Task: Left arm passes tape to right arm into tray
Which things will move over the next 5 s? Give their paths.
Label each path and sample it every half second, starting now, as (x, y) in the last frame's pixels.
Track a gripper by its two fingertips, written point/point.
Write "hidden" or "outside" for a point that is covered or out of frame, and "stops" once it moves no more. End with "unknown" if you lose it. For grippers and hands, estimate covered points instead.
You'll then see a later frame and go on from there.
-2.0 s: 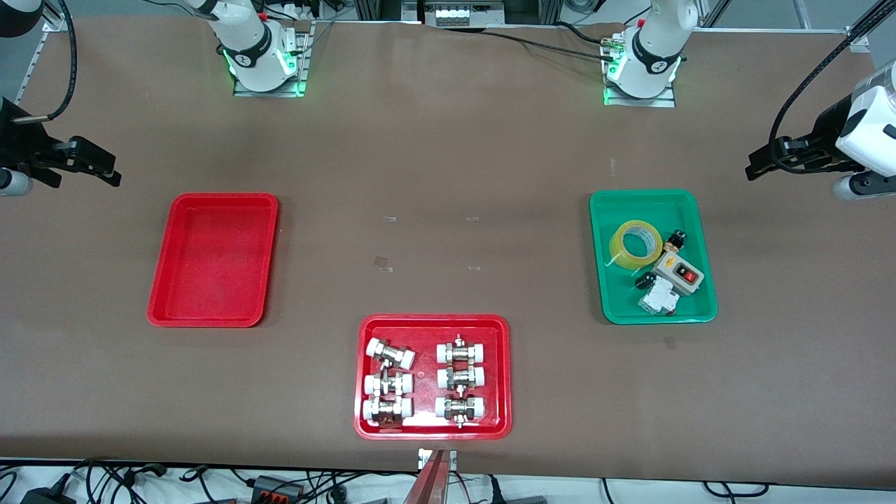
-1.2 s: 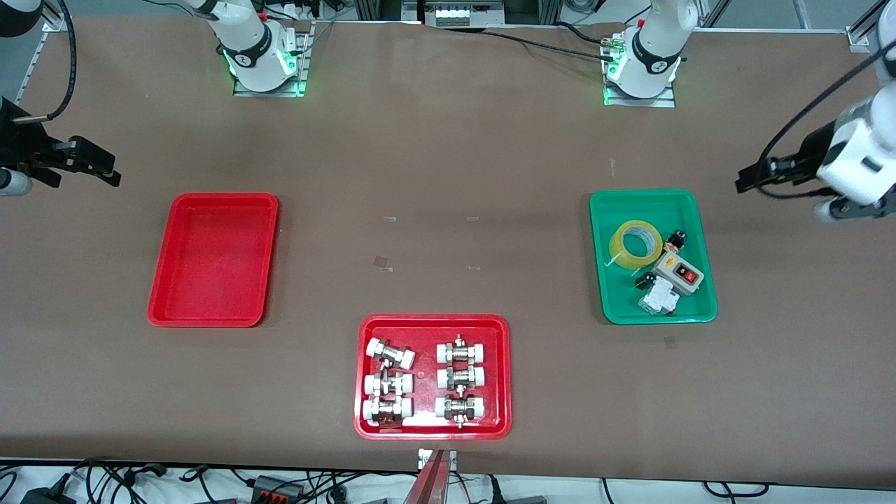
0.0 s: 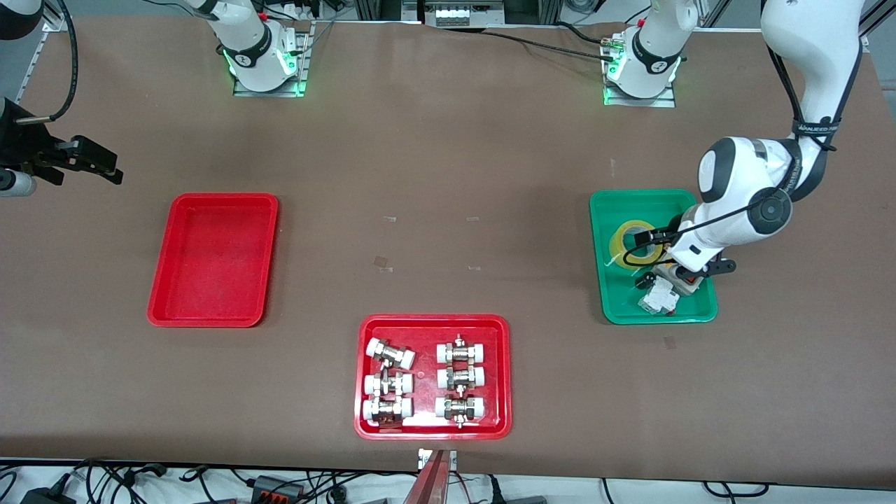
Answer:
yellow tape roll: (636, 245) (636, 245) (636, 245) (638, 242) (642, 238) (644, 222) (603, 197) (506, 213) (435, 226) (397, 235) (378, 241)
robot's left gripper: (639, 242)/(674, 236) (635, 235)/(669, 228) (635, 234)/(665, 227) (639, 232)/(657, 227) (647, 232)/(654, 230) (666, 215)/(675, 213) (642, 182)/(653, 181) (523, 210)/(533, 210) (453, 214)/(461, 212) (409, 221)/(417, 217) (390, 226)/(397, 221)
robot's right gripper: (63, 180)/(118, 179) (65, 181)/(120, 180) (66, 182)/(120, 181) (67, 182)/(121, 181) (67, 182)/(121, 181) (67, 182)/(121, 181) (68, 183)/(122, 182) (103, 195)/(154, 192) (185, 204)/(225, 196) (257, 212)/(281, 191) (299, 234)/(312, 208)

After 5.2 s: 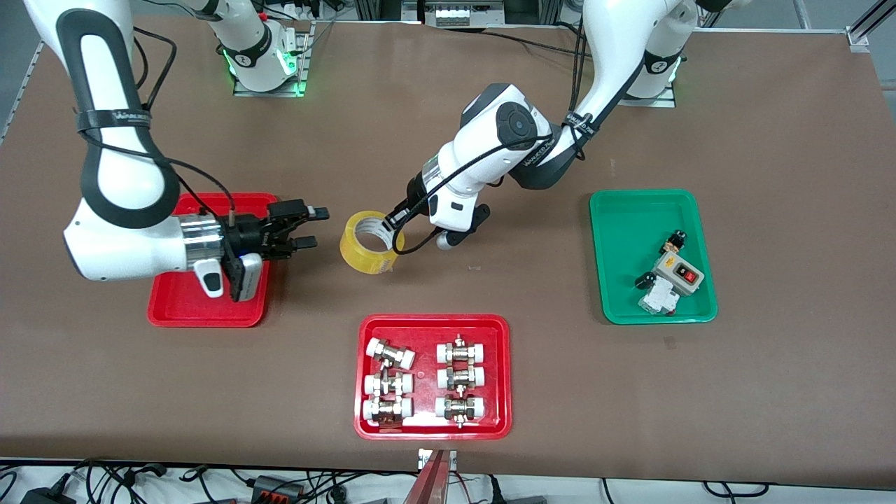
yellow tape roll: (371, 242) (370, 247) (370, 248) (371, 249) (371, 249) (371, 249) (371, 249) (327, 268) (263, 268) (224, 259) (222, 253)
robot's left gripper: (385, 227)/(391, 222) (382, 229)/(387, 224) (382, 230)/(387, 224) (382, 231)/(388, 226) (382, 231)/(388, 226) (382, 237)/(393, 226) (405, 260)/(436, 238) (513, 234)/(558, 232) (698, 222)/(750, 228) (712, 206)/(765, 211) (731, 211)/(786, 217)
robot's right gripper: (316, 240)/(328, 214) (329, 252)/(342, 226) (340, 260)/(354, 233) (344, 263)/(357, 236) (356, 256)/(363, 240) (356, 256)/(363, 241) (356, 257)/(363, 241) (322, 271)/(331, 259) (219, 271)/(223, 268) (212, 257)/(215, 256) (205, 249)/(209, 249)

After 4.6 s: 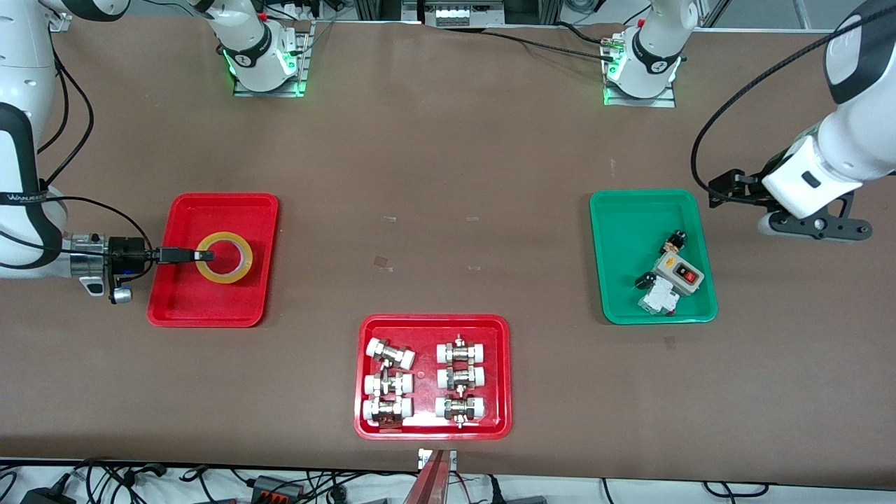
robot's left gripper: (712, 204)/(766, 209) (732, 210)/(787, 216) (727, 180)/(783, 187) (725, 179)/(781, 186) (722, 177)/(779, 182) (723, 177)/(780, 182) (722, 178)/(779, 182) stops
robot's right gripper: (211, 256)/(214, 255) (206, 249)/(210, 249) (208, 251)/(212, 250) (194, 249)/(204, 246) (168, 257)/(192, 248) (111, 254)/(148, 246) (105, 252)/(149, 253) (64, 243)/(116, 247) (22, 241)/(81, 246) (36, 226)/(93, 229) (55, 193)/(109, 196)

